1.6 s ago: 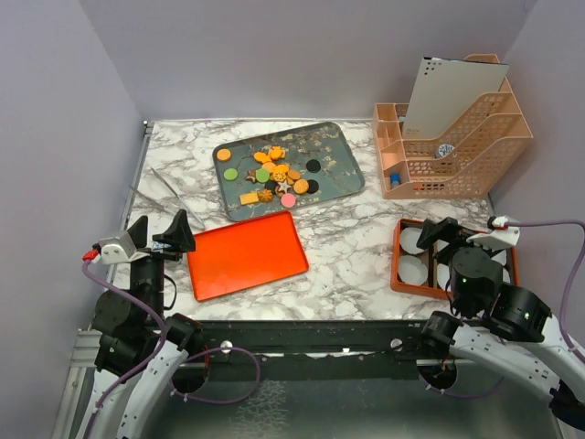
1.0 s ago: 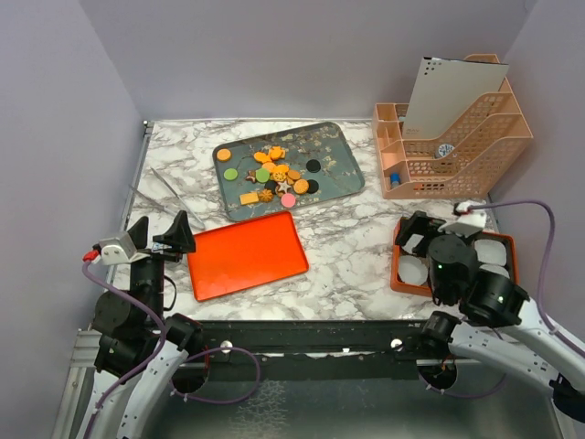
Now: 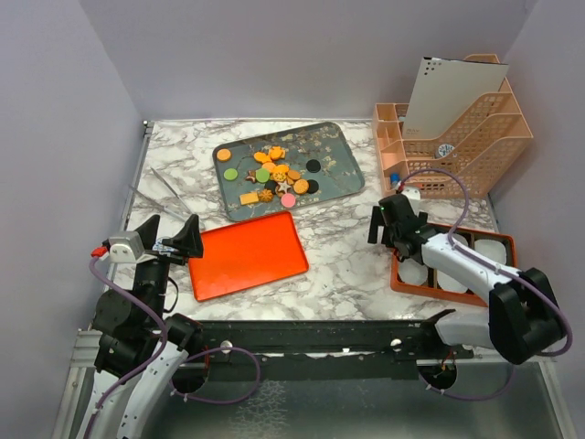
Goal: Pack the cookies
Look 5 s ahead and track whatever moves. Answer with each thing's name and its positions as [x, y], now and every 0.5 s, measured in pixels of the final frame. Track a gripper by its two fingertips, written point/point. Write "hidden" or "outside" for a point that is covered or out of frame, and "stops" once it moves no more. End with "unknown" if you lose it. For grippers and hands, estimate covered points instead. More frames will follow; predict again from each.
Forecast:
orange cookie tin with paper cups: [454, 262] [424, 251] [394, 242] [372, 240] stops
robot's left gripper: [158, 214]/[195, 214] [158, 214]/[195, 214] [157, 214]/[194, 214] [157, 215]/[194, 215] [177, 207]/[214, 207] [192, 200]/[226, 192] [163, 205]/[188, 186] [160, 207]/[180, 186] [156, 213]/[175, 193] [158, 208]/[174, 194] [161, 199]/[170, 192]
robot's right gripper: [375, 235]/[407, 239] [350, 223]/[380, 222] [308, 223]/[336, 217] [290, 231]/[318, 221] [341, 217]/[374, 214] [381, 219]/[415, 224] [396, 219]/[429, 229] [396, 219]/[429, 229] [394, 219]/[427, 230] stops

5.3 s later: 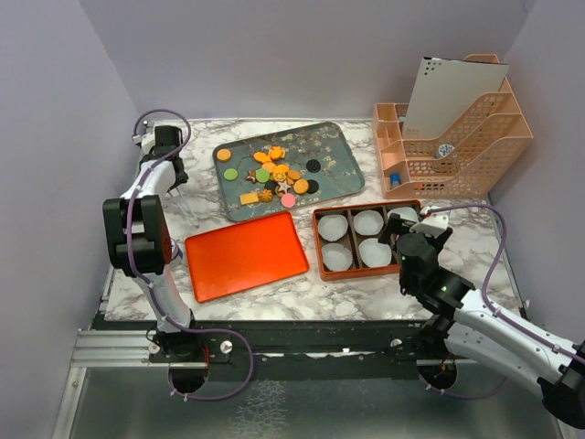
metal tongs: [176, 195] [217, 188] [248, 205] [275, 223] [292, 230] [299, 236] [302, 241] [305, 243] [308, 244] stops
robot's left gripper: [164, 189]/[174, 182] [211, 170]/[221, 168] [255, 187]/[265, 190] [280, 212]/[290, 217] [297, 223]/[306, 230] [305, 229]/[313, 237] [308, 236]/[315, 245] [306, 230]/[321, 249] [298, 219]/[319, 245] [301, 221]/[318, 251] [305, 223]/[321, 250]
robot's right gripper: [390, 219]/[424, 228] [371, 219]/[404, 222] [342, 223]/[370, 224] [322, 214]/[343, 220] [317, 205]/[333, 217] [320, 201]/[334, 214] [329, 203]/[337, 214] [335, 203]/[339, 211] [343, 198]/[346, 207] [345, 197]/[347, 206] [348, 200]/[349, 210]

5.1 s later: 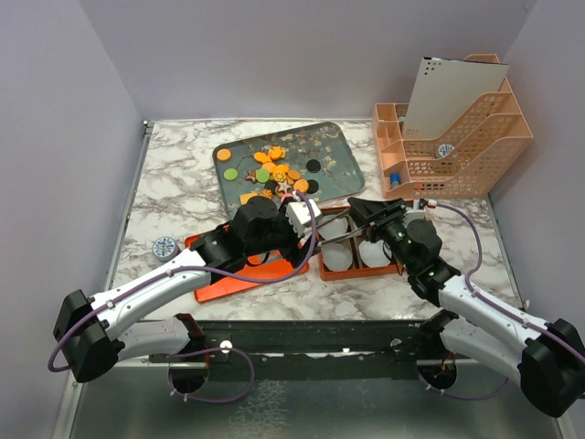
metal tongs: [311, 242] [310, 241] [305, 240] [296, 229] [284, 210] [263, 205] [257, 205] [256, 206] [257, 206] [253, 211] [253, 211]
robot's left gripper: [306, 225]/[320, 248] [309, 229]/[318, 246] [307, 235]/[314, 246] [303, 231]/[311, 241] [278, 207]/[290, 214] [244, 204]/[260, 209] [236, 215]/[253, 220] [242, 215]/[259, 219] stops
robot's right gripper: [350, 200]/[350, 210] [351, 199]/[351, 209] [348, 197]/[351, 213] [345, 198]/[353, 214] [366, 192]/[386, 202] [385, 207]/[414, 212] [399, 217]/[427, 221] [405, 216]/[433, 221] stops

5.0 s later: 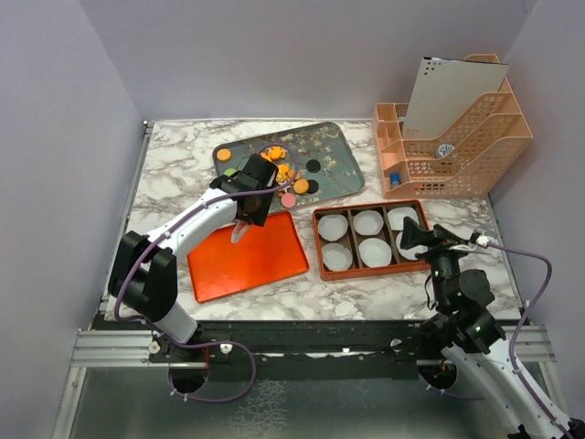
metal tongs: [253, 211] [253, 207] [276, 208] [300, 228] [308, 239] [310, 241] [312, 240] [311, 234] [281, 211] [250, 202] [240, 205]
orange flower-shaped cookie: hidden hidden [300, 185] [326, 210] hidden hidden hidden [328, 230] stops
robot's left gripper: [245, 217]/[258, 221] [244, 212]/[257, 216] [270, 207]/[283, 214] [294, 228]/[306, 236] [299, 237]/[310, 246] [302, 237]/[313, 246] [302, 237]/[314, 247] [302, 233]/[315, 243] [277, 208]/[289, 215] [233, 210]/[248, 214] [227, 213]/[246, 215]

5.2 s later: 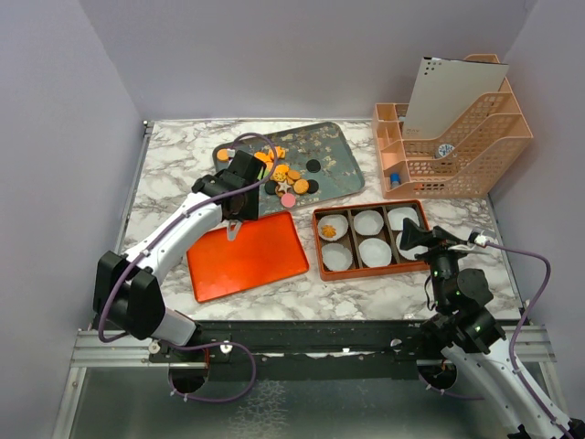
metal tongs: [240, 206] [243, 210] [245, 215] [247, 214] [269, 227] [290, 242] [300, 254] [305, 262] [308, 265] [309, 265] [299, 248]
yellow rectangular biscuit: hidden hidden hidden hidden hidden [318, 224] [329, 239] [334, 250] [335, 256] stops
robot's left gripper: [230, 214]/[248, 214] [233, 217]/[251, 217] [235, 219]/[252, 219] [234, 219]/[249, 219] [243, 217]/[258, 219] [284, 239]/[297, 248] [294, 257]/[306, 268] [296, 261]/[308, 272] [299, 261]/[310, 273] [298, 258]/[313, 273] [298, 250]/[311, 263]

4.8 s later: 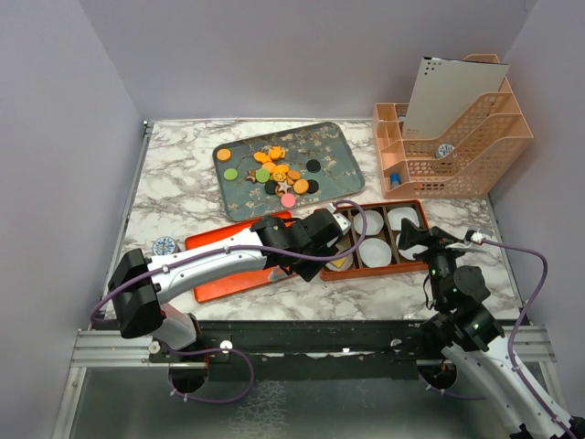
metal tongs: [310, 262] [282, 226] [249, 195] [222, 179] [221, 181] [225, 186] [226, 187] [233, 187] [257, 195] [304, 218] [338, 235]
round green cookie: [230, 174] [230, 174] [230, 174] hidden [230, 174] hidden hidden hidden hidden [343, 201] hidden
robot's left gripper: [298, 257]/[312, 271] [286, 224]/[300, 234] [240, 199]/[256, 203] [209, 198]/[225, 198] [212, 190]/[227, 189] [218, 189]/[232, 188] [219, 192]/[232, 190] [222, 193]/[235, 192] [250, 198]/[263, 200] [300, 220]/[313, 226] [330, 238]/[342, 245]

